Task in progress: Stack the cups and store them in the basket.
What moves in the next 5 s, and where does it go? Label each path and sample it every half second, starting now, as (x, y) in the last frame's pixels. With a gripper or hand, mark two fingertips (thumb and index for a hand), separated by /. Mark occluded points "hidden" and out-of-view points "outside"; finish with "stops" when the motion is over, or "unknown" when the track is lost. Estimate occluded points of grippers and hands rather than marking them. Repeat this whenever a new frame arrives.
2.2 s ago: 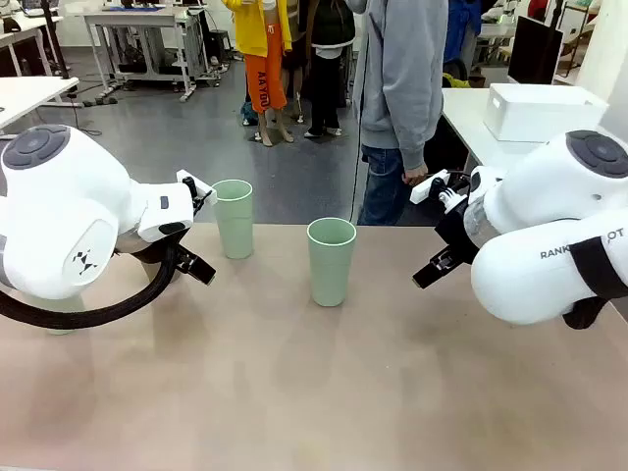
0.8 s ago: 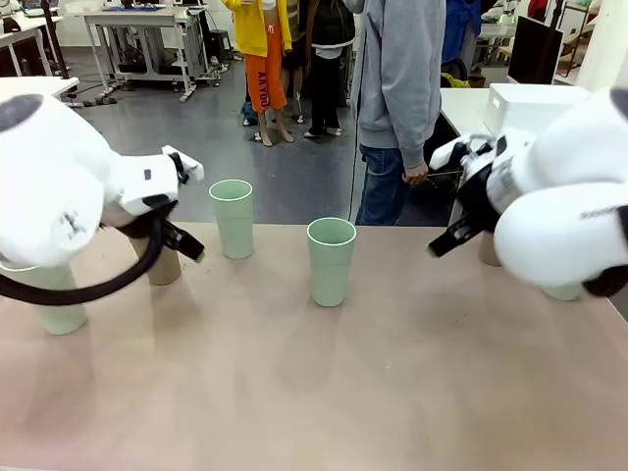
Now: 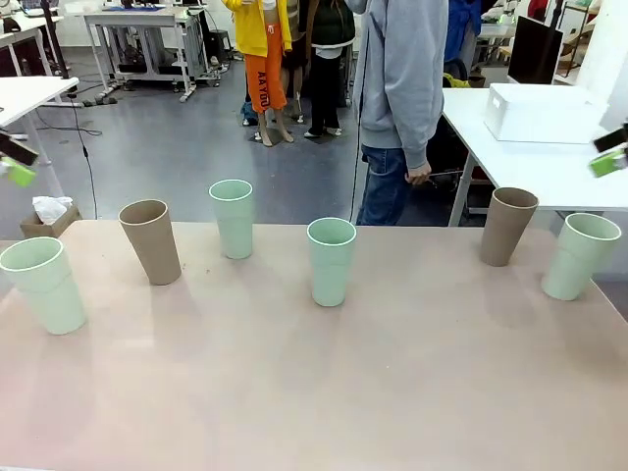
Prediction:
hand on the left: (429, 178)/(422, 183) (428, 178)/(421, 183) (426, 177)/(419, 182) (425, 177)/(418, 182) (424, 177)/(417, 182) (387, 177)/(380, 181) (341, 184)/(334, 188) (283, 206)/(276, 208) (259, 208)/(253, 211) (261, 211)/(255, 214) (251, 212)/(245, 215)
hand on the right: outside outside outside outside outside outside (404, 169)/(409, 170) (381, 192)/(386, 194) (367, 204)/(373, 205) stops
robot's left gripper: (30, 182)/(36, 161) (19, 209)/(34, 185) (48, 218)/(59, 191) (57, 218)/(65, 192) stops
robot's right gripper: (596, 150)/(592, 170) outside outside stops

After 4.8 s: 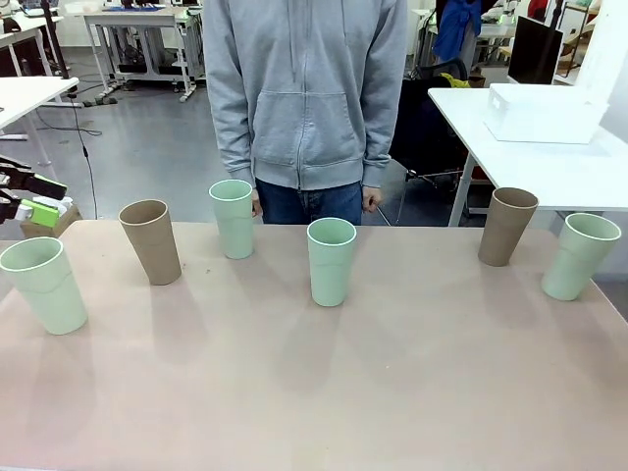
hand on the left: (261, 213)/(255, 216) (237, 210)/(230, 214) (240, 209)/(234, 213) (263, 205)/(256, 209) stops
robot's left gripper: (57, 219)/(66, 193) (57, 219)/(66, 193) (57, 219)/(66, 193) (57, 219)/(66, 193) (41, 193)/(53, 172) outside outside outside outside outside outside/(1, 237)
robot's right gripper: outside outside outside outside outside outside outside outside outside outside (611, 225)/outside

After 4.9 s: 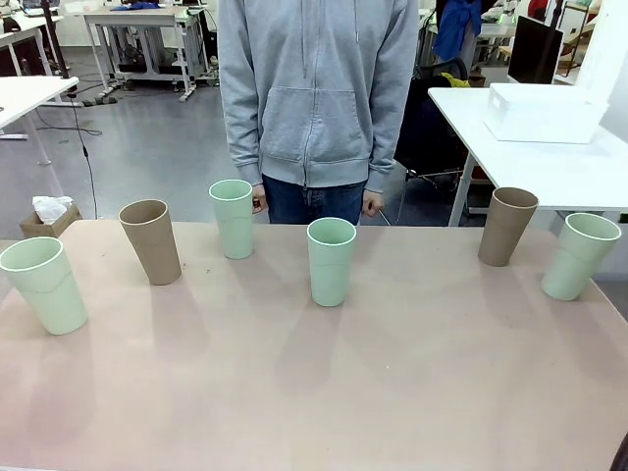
robot's left gripper: outside outside/(25, 239) (11, 279)/(36, 247) (12, 284)/(38, 253) (17, 286)/(42, 256) (27, 293)/(51, 263) (27, 299)/(53, 268) (26, 306)/(56, 274) (38, 310)/(67, 279) (40, 312)/(68, 280) (43, 314)/(71, 282)
robot's right gripper: (618, 222)/outside (595, 235)/(611, 257) (590, 244)/(605, 269) (590, 244)/(606, 269) (583, 247)/(599, 272) (577, 250)/(593, 275) (577, 252)/(592, 276) (576, 253)/(592, 278) (575, 253)/(591, 278) (570, 254)/(586, 278) (566, 252)/(583, 274)

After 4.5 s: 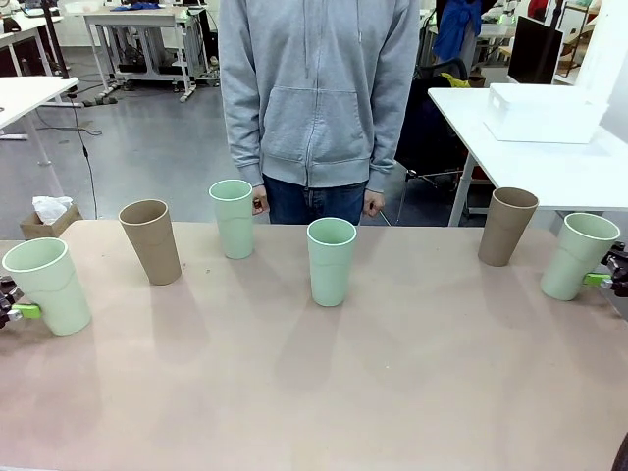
green plastic cup: (578, 256) (576, 256) (573, 255) (571, 255) (568, 255) (565, 255) (566, 256) (569, 256) stops
robot's left gripper: (40, 312)/(68, 280) (43, 314)/(71, 282) (51, 311)/(78, 282) (59, 309)/(85, 280) (62, 309)/(87, 280) (62, 308)/(87, 280) (62, 307)/(88, 278) (66, 305)/(88, 280) (77, 297)/(87, 285) (66, 303)/(88, 279) (67, 303)/(88, 278)
robot's right gripper: (570, 254)/(586, 278) (566, 252)/(583, 274) (558, 252)/(577, 271) (550, 252)/(570, 271) (544, 250)/(564, 269) (538, 253)/(559, 271) (539, 254)/(560, 273) (542, 254)/(561, 271) (543, 258)/(551, 265) (545, 255)/(563, 272) (545, 255)/(563, 272)

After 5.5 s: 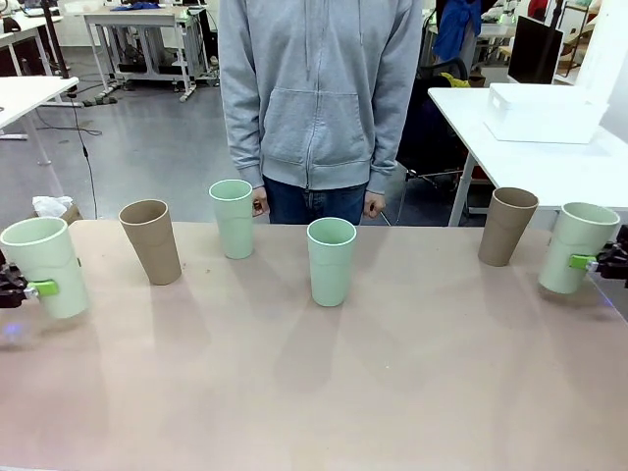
green plastic cup: (48, 266) (57, 248) (72, 237) (76, 239) (108, 243) (138, 254) (142, 259) stops
green plastic cup: (577, 247) (569, 246) (560, 249) (560, 252) (548, 257) (520, 259) (497, 259) stops
hand on the left: (268, 210)/(260, 214) (268, 209)/(261, 213) (269, 209)/(261, 213) (269, 208)/(261, 213) (269, 208)/(261, 213) (269, 209)/(261, 213) (268, 209)/(260, 213) (268, 210)/(260, 214) (268, 209)/(260, 213) (267, 209)/(259, 213) (264, 195)/(236, 207)
hand on the right: (365, 215)/(371, 218) (366, 215)/(372, 218) (366, 215)/(373, 218) (366, 215)/(373, 218) (366, 215)/(373, 218) (366, 215)/(372, 218) (365, 215)/(372, 218) (364, 214)/(371, 217) (365, 214)/(371, 217) (370, 215)/(376, 218) (418, 202)/(446, 207)
robot's left gripper: (58, 288)/(79, 263) (51, 261)/(71, 234) (91, 262)/(109, 234) (93, 263)/(110, 234) (126, 271)/(143, 241) (154, 283)/(171, 253) stops
robot's right gripper: (549, 244)/(568, 260) (549, 226)/(565, 242) (529, 244)/(541, 265) (530, 244)/(542, 265) (517, 253)/(527, 276) (492, 254)/(498, 277) (470, 254)/(473, 277) stops

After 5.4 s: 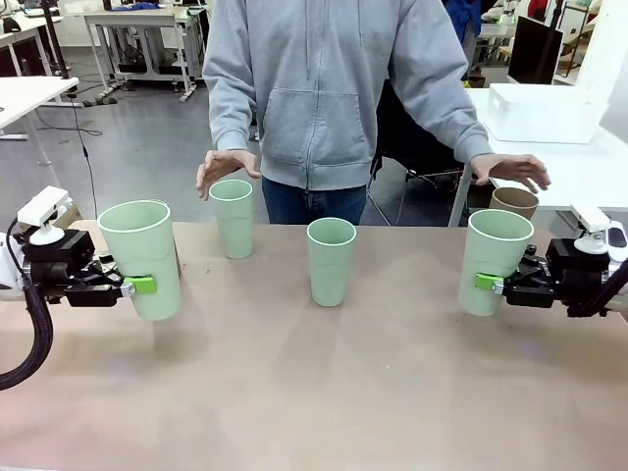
brown plastic cup: (152, 241) (152, 241) (152, 241) (152, 241) (152, 241) (152, 241) (151, 236) (147, 210) (143, 184) (125, 144) (110, 111)
green plastic cup: (234, 219) (234, 219) (177, 129) (130, 77) (126, 169) (137, 220) (136, 230) stops
green plastic cup: (331, 261) (331, 261) (331, 261) (331, 261) (331, 261) (331, 261) (334, 256) (348, 233) (362, 209) (453, 173) (526, 144)
brown plastic cup: (506, 227) (506, 227) (527, 149) (537, 104) (511, 182) (498, 233) stops
hand on the left: (259, 177)/(205, 198) (257, 194)/(212, 213) (210, 102)/(142, 106) (171, 47)/(85, 40) (168, 134)/(80, 136) (173, 172)/(93, 182) (164, 151)/(101, 164) (166, 158)/(103, 163) (168, 164)/(106, 163) (157, 111)/(77, 106) (149, 69)/(54, 61)
hand on the right: (478, 184)/(536, 192) (484, 207)/(537, 210) (497, 126)/(560, 104) (503, 76)/(571, 39) (477, 148)/(534, 133) (456, 193)/(502, 194) (405, 176)/(444, 164) (377, 166)/(407, 175) (348, 157)/(371, 185) (428, 125)/(484, 102) (492, 100)/(575, 35)

